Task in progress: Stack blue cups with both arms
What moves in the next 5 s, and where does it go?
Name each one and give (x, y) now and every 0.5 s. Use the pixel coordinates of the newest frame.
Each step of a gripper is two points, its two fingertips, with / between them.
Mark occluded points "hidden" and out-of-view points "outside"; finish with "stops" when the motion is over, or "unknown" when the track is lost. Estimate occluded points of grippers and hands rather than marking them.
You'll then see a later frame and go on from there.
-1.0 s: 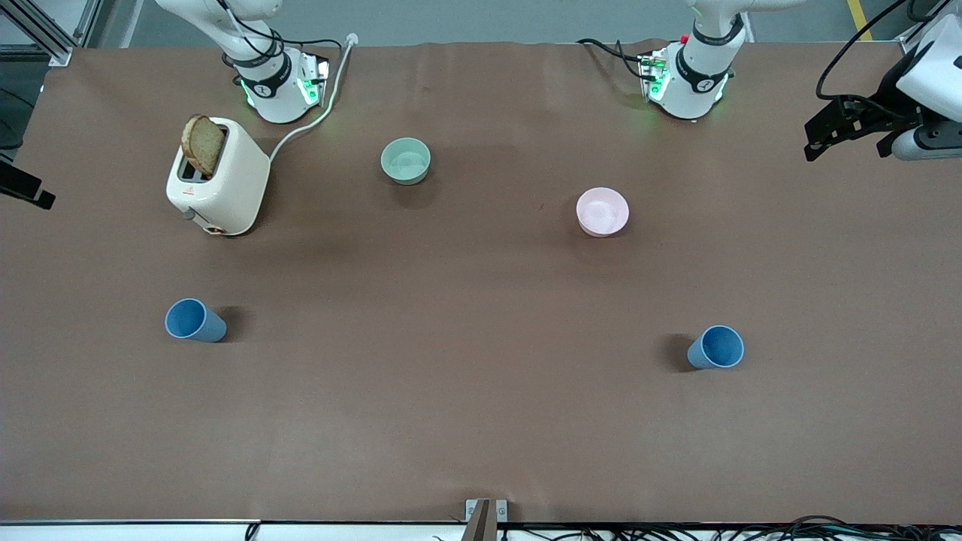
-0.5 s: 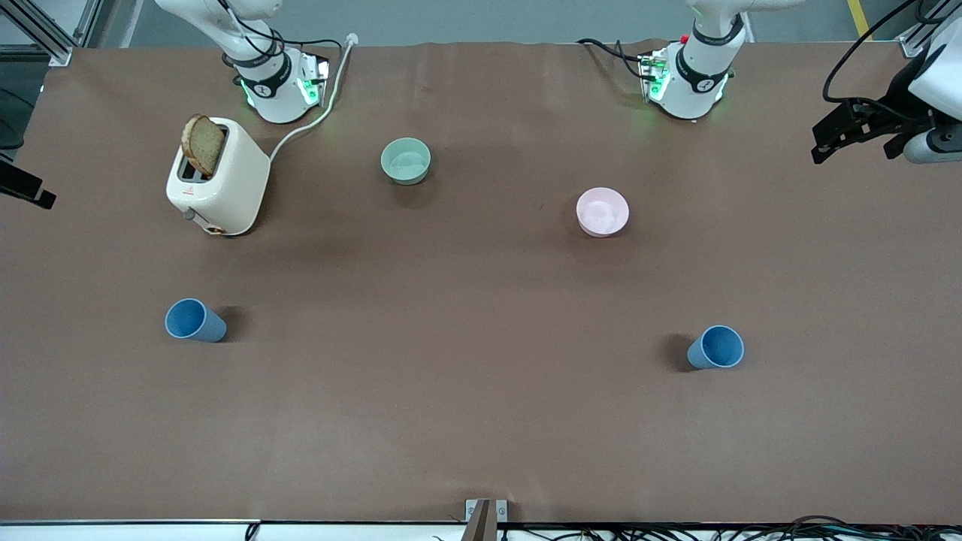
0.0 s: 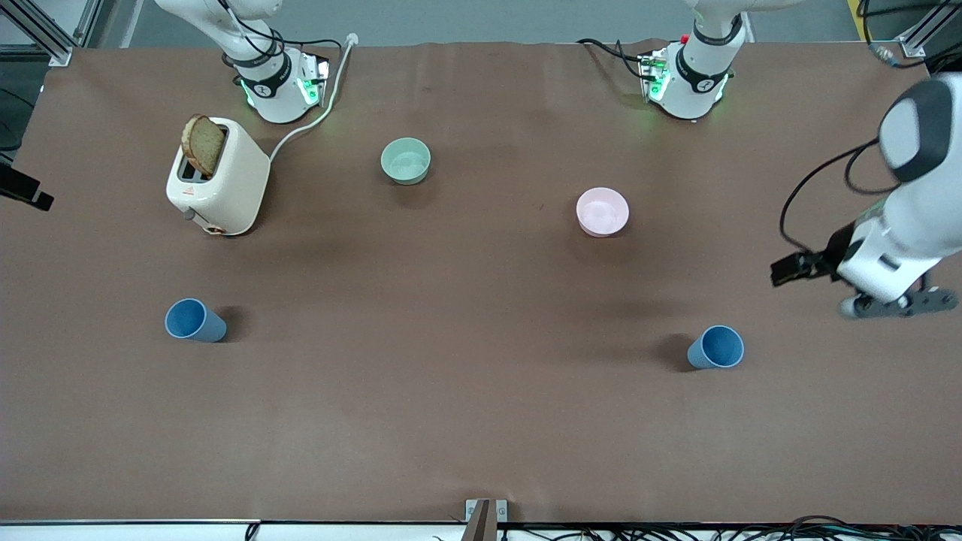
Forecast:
blue cup: (195, 320) (195, 320) (195, 320) (195, 320) (195, 320) (184, 323) (207, 334) (266, 329) (357, 298) (447, 274) (472, 267)
blue cup: (716, 349) (716, 349) (716, 349) (716, 350) (685, 341) (567, 307) (489, 285) (479, 278) stops
robot's left gripper: (775, 281)/(829, 276) (740, 344)/(785, 339) (726, 351)/(758, 347) (732, 350)/(738, 349) (723, 346)/(725, 346) (578, 304)/(580, 304) (501, 280)/(503, 279) (482, 275)/(498, 271) (558, 299)/(606, 282) (728, 267)/(791, 253) (804, 200)/(873, 191)
robot's right gripper: outside/(48, 205) (72, 294)/(122, 301) (139, 322)/(182, 324) (149, 321)/(191, 321) (169, 325)/(188, 325) (171, 324)/(172, 324) (178, 334)/(180, 334) (248, 330)/(250, 330) (337, 299)/(339, 299) (429, 267)/(431, 268) (450, 264)/(452, 265)

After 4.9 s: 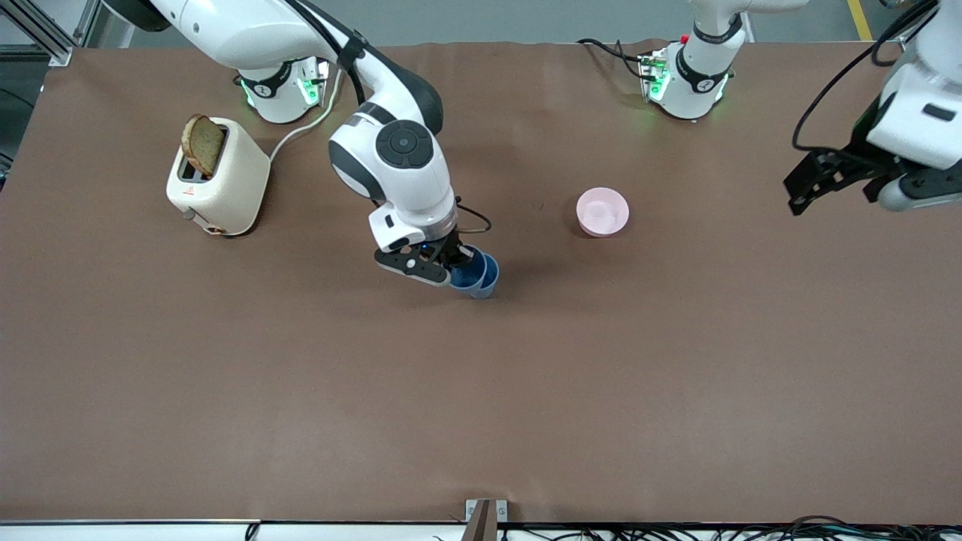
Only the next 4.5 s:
robot's left gripper: (793, 212)/(861, 200) (832, 166)/(901, 163) (822, 159)/(888, 156) (813, 159)/(879, 157) (813, 159)/(880, 157) (813, 159)/(879, 157) (812, 159)/(879, 158) (812, 159)/(879, 158) (811, 159)/(877, 158) (802, 158)/(868, 158)
robot's right gripper: (446, 267)/(448, 268) (458, 258)/(460, 258) (458, 261)/(460, 262) (458, 264)/(460, 265) (459, 267)/(460, 268) (459, 266)/(462, 267) (457, 266)/(463, 268) (414, 277)/(448, 289) (259, 263)/(308, 286) (62, 215)/(122, 231)

